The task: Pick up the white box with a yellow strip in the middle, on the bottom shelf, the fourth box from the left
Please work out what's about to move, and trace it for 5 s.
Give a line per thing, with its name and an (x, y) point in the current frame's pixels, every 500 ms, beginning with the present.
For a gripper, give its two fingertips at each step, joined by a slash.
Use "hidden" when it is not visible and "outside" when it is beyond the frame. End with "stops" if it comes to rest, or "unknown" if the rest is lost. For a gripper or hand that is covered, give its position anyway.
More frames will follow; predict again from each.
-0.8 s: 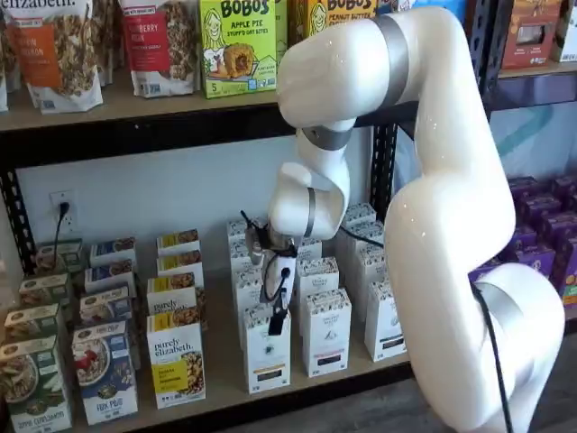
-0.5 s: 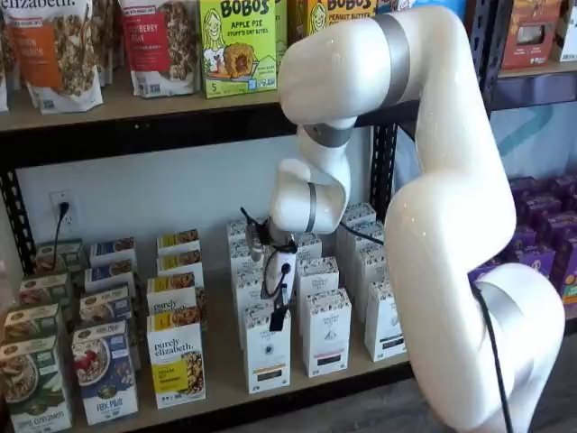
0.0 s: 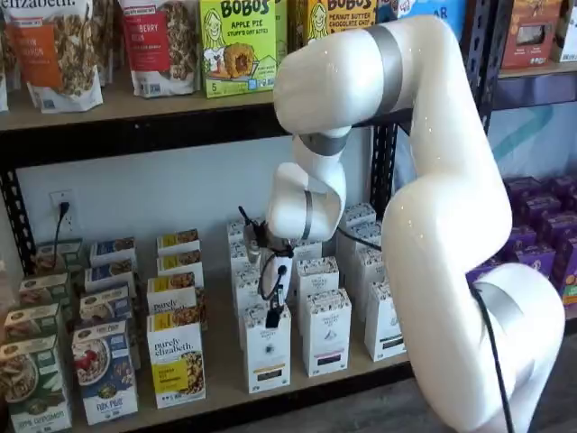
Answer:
gripper: (272, 325)/(264, 295) (272, 325)/(265, 296) (272, 327)/(265, 299) (274, 330)/(266, 303) (275, 334)/(267, 308) (274, 339)/(266, 313) (274, 339)/(266, 314) (274, 338)/(267, 317) (274, 338)/(268, 317) (273, 336)/(269, 321) (273, 337)/(269, 323)

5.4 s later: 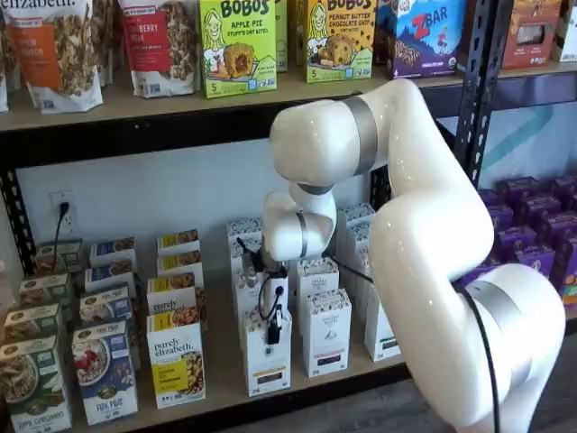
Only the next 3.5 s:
white box with yellow stripe: (268, 351) (269, 357) (272, 363) (277, 366) (282, 360) (290, 347) (297, 332) (301, 321)
gripper: (273, 338)/(269, 324) (275, 344)/(271, 329) (280, 350)/(276, 334) (285, 352)/(280, 336) (290, 347)/(284, 329) (299, 330)/(293, 313) (308, 314)/(301, 297) (311, 301)/(304, 284)

